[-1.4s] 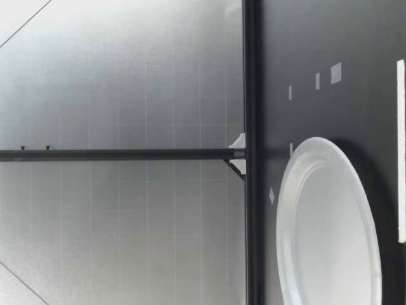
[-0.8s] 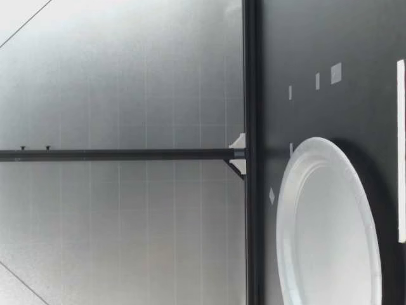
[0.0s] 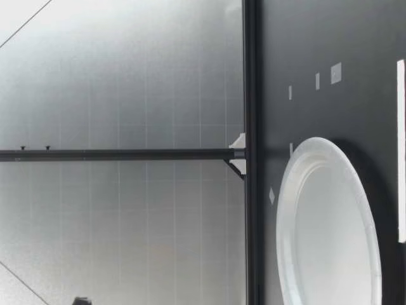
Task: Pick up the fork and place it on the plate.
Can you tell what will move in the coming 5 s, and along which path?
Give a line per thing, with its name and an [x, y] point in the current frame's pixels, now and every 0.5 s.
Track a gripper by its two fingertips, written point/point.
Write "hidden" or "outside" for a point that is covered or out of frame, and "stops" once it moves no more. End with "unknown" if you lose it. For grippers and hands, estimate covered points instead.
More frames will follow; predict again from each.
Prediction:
white plastic fork: hidden hidden hidden [41, 113] [36, 170] [43, 224] [30, 227] [28, 227] [115, 254] [202, 281] [254, 297]
left gripper: [82, 299]/[124, 304] [84, 299]/[126, 304] [90, 301]/[131, 304] [87, 286]/[129, 279] [56, 260]/[100, 244] [47, 226]/[90, 212] [59, 219]/[75, 215] [56, 219]/[72, 215] outside outside outside
right gripper: outside outside outside outside [0, 208]/[0, 210] [0, 226]/[1, 227] [0, 222]/[0, 224] [0, 221]/[0, 223] [7, 185]/[27, 191] [15, 150]/[54, 160] [28, 132]/[77, 144]

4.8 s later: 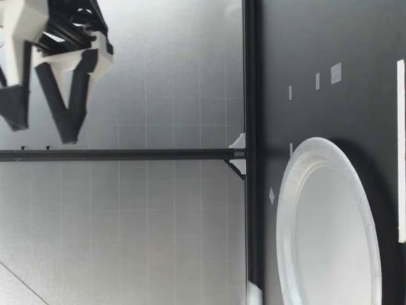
left gripper: outside outside outside outside outside outside outside [127, 297]/[143, 304] [98, 280]/[111, 304] [100, 281]/[113, 304] [102, 282]/[114, 304]
right gripper: [19, 128]/[70, 141] [41, 136]/[88, 148] [48, 135]/[95, 147] [52, 130]/[99, 144] [55, 127]/[103, 141] [55, 127]/[103, 141] [51, 124]/[95, 140] [42, 116]/[74, 137] [66, 135]/[89, 152] [66, 136]/[90, 154] [66, 138]/[90, 156]

